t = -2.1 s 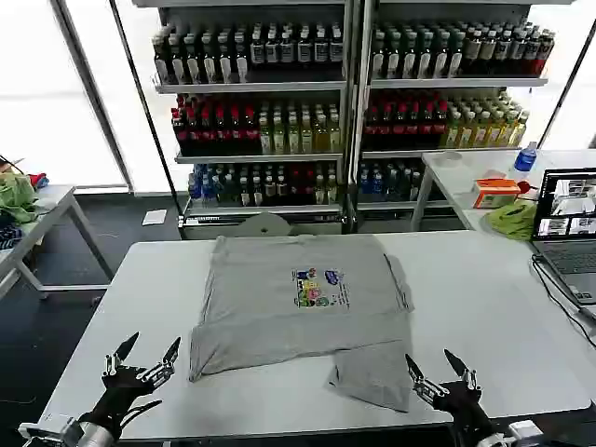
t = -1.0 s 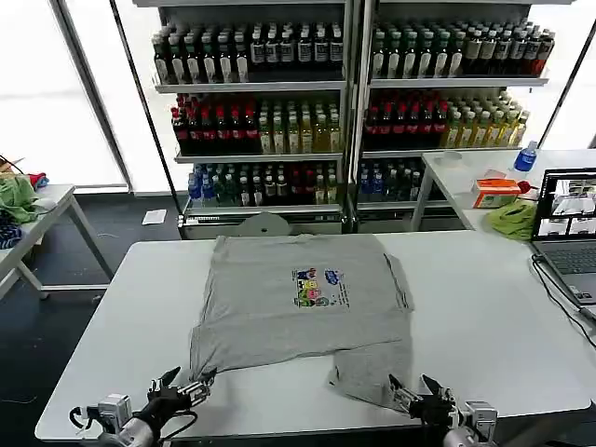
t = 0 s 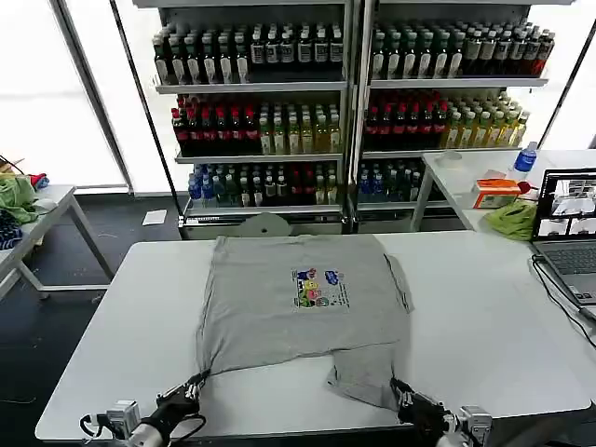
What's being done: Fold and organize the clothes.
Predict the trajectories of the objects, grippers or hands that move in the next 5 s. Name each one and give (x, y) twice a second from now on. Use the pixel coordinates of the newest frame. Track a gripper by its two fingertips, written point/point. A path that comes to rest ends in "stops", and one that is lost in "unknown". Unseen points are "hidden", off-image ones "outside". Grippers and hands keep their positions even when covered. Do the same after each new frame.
gray printed T-shirt: (305, 307) (305, 306) (304, 305) (304, 305) (302, 306) (300, 307) (299, 310) (297, 316) (297, 310) (295, 299) (292, 289)
robot's left gripper: (209, 377)/(210, 377) (208, 363)/(209, 363) (199, 358)/(200, 358) (196, 358)/(197, 358) (194, 358)/(195, 358) (194, 358)/(195, 358) (190, 362)/(192, 362) (184, 365)/(185, 365) (186, 347)/(188, 347) (187, 318)/(189, 318) (190, 303)/(198, 303)
robot's right gripper: (392, 375)/(392, 375) (392, 370)/(392, 370) (383, 383)/(416, 382) (386, 387)/(386, 387) (377, 387)/(377, 387) (379, 387)/(379, 387) (388, 387)/(388, 387) (385, 388)/(385, 388) (386, 345)/(386, 345) (387, 304)/(387, 304) (372, 278)/(380, 278)

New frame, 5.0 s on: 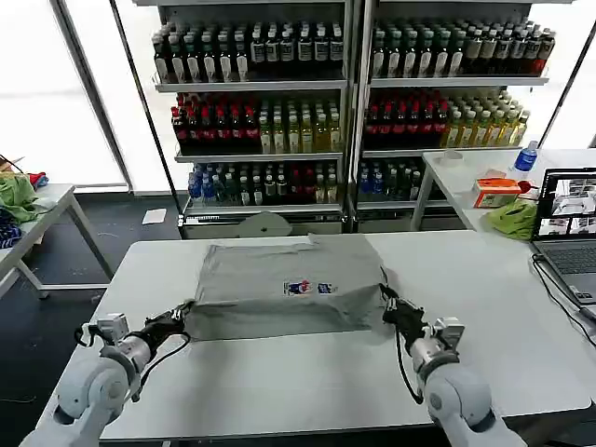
gray printed T-shirt: (292, 289) (292, 290) (292, 290) (292, 290) (292, 290) (292, 292) (292, 294) (297, 305) (301, 322) (299, 341) (297, 350)
robot's left gripper: (190, 303)/(198, 303) (185, 300)/(211, 299) (171, 295)/(199, 296) (183, 321)/(212, 322) (195, 331)/(206, 331) (198, 336)/(198, 336) (199, 341)/(200, 341) (195, 349)/(195, 349) (186, 364)/(186, 364) (182, 394)/(182, 394) (157, 409)/(193, 411)
robot's right gripper: (372, 278)/(380, 278) (359, 271)/(387, 269) (373, 282)/(402, 280) (379, 307)/(410, 306) (393, 320)/(393, 320) (388, 326)/(388, 326) (385, 331)/(385, 331) (395, 347)/(395, 347) (410, 373)/(410, 373) (410, 390)/(410, 390) (393, 397)/(427, 388)

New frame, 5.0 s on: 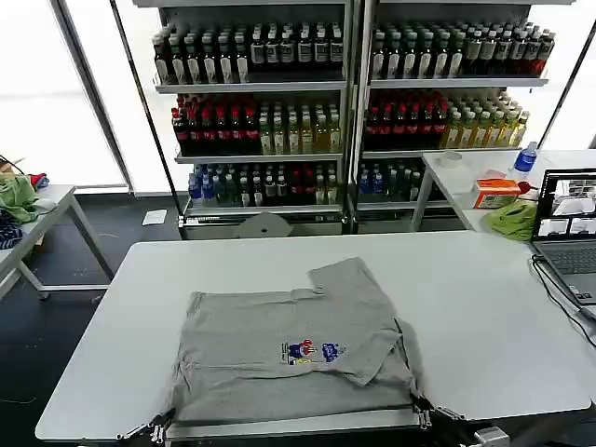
robot's left gripper: (157, 409)/(193, 411) (145, 395)/(182, 397) (146, 354)/(178, 358) (156, 319)/(184, 322) (163, 303)/(190, 306) (166, 295)/(192, 298) (174, 297)/(199, 300) (185, 296)/(208, 299) (206, 299)/(207, 299) stops
robot's right gripper: (393, 397)/(427, 388) (394, 365)/(428, 357) (381, 307)/(409, 299) (366, 273)/(390, 267) (353, 265)/(363, 263) (350, 266)/(350, 266) stops

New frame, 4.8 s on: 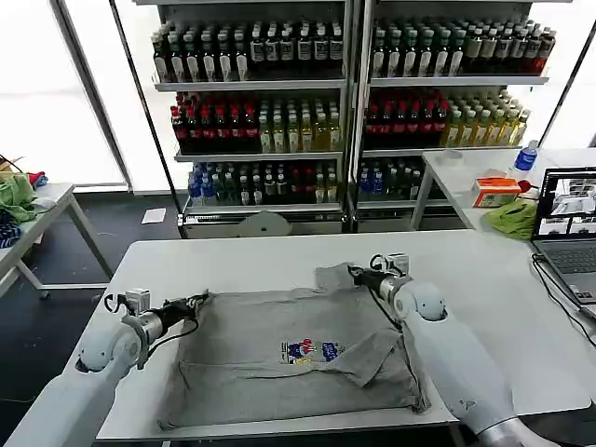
gray printed T-shirt: (296, 352) (296, 351) (296, 352) (296, 360) (296, 373) (297, 377) (297, 377) (297, 377) (299, 377) (300, 376) (281, 373)
robot's left gripper: (208, 296)/(208, 297) (200, 293)/(201, 293) (197, 297)/(199, 297) (185, 308)/(186, 308) (165, 338)/(195, 342) (163, 376)/(196, 383) (145, 354)/(181, 355) (157, 365)/(192, 362) (183, 375)/(190, 374) (193, 380)/(193, 380) (184, 367)/(184, 367)
robot's right gripper: (349, 267)/(349, 267) (351, 265)/(351, 265) (363, 265)/(363, 265) (384, 287)/(384, 287) (378, 336)/(398, 333) (386, 336)/(417, 331) (414, 311)/(448, 301) (428, 319)/(463, 307) (428, 319)/(464, 307) (428, 317)/(464, 306) (428, 313)/(463, 302)

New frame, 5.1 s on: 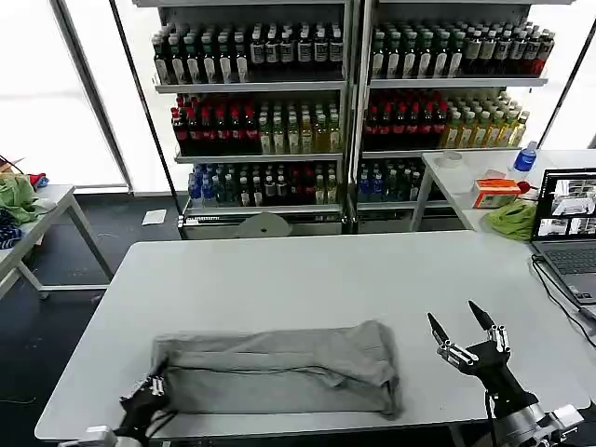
gray printed T-shirt: (277, 372) (165, 363) (136, 359) (174, 362) (189, 365) (192, 366) stops
robot's left gripper: (172, 361)/(172, 361) (64, 339)/(64, 339) (35, 323)/(36, 323) (152, 318)/(153, 318) (216, 345)/(217, 345) (217, 346)/(246, 348) (216, 334)/(246, 333) (189, 319)/(219, 316) (143, 338)/(174, 333) (145, 354)/(159, 351) (159, 356)/(160, 356)
robot's right gripper: (428, 312)/(463, 301) (425, 311)/(459, 301) (425, 312)/(459, 302) (425, 315)/(460, 306) (425, 315)/(460, 306) (419, 318)/(454, 309) (415, 317)/(449, 308) (410, 319)/(444, 310) stops

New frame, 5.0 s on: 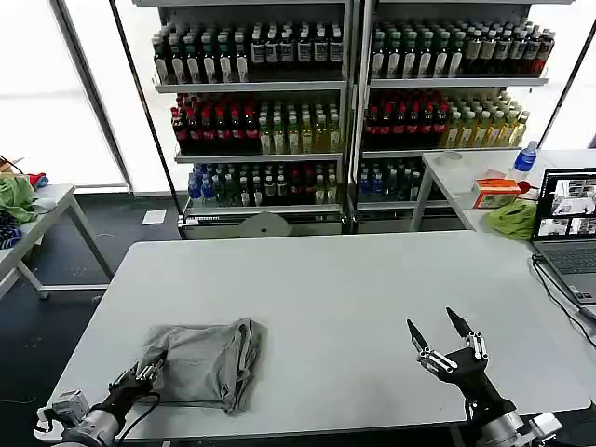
gray printed T-shirt: (197, 366) (176, 361) (119, 348) (101, 340) (176, 351) (229, 355) (237, 359) (237, 359) (239, 358) (242, 358) (270, 354)
robot's left gripper: (159, 356)/(160, 356) (139, 346)/(140, 346) (54, 317)/(55, 317) (80, 305)/(81, 305) (210, 330)/(213, 330) (266, 335)/(294, 330) (248, 313)/(276, 307) (184, 296)/(213, 289) (158, 302)/(188, 293) (152, 301)/(183, 293) (149, 303)/(179, 294)
robot's right gripper: (407, 318)/(441, 308) (406, 318)/(440, 307) (406, 316)/(439, 306) (409, 316)/(442, 307) (411, 322)/(444, 313) (398, 325)/(431, 318) (361, 328)/(391, 321) (297, 341)/(325, 335) (285, 358)/(285, 358) (287, 356)/(287, 356) (313, 344)/(313, 344)

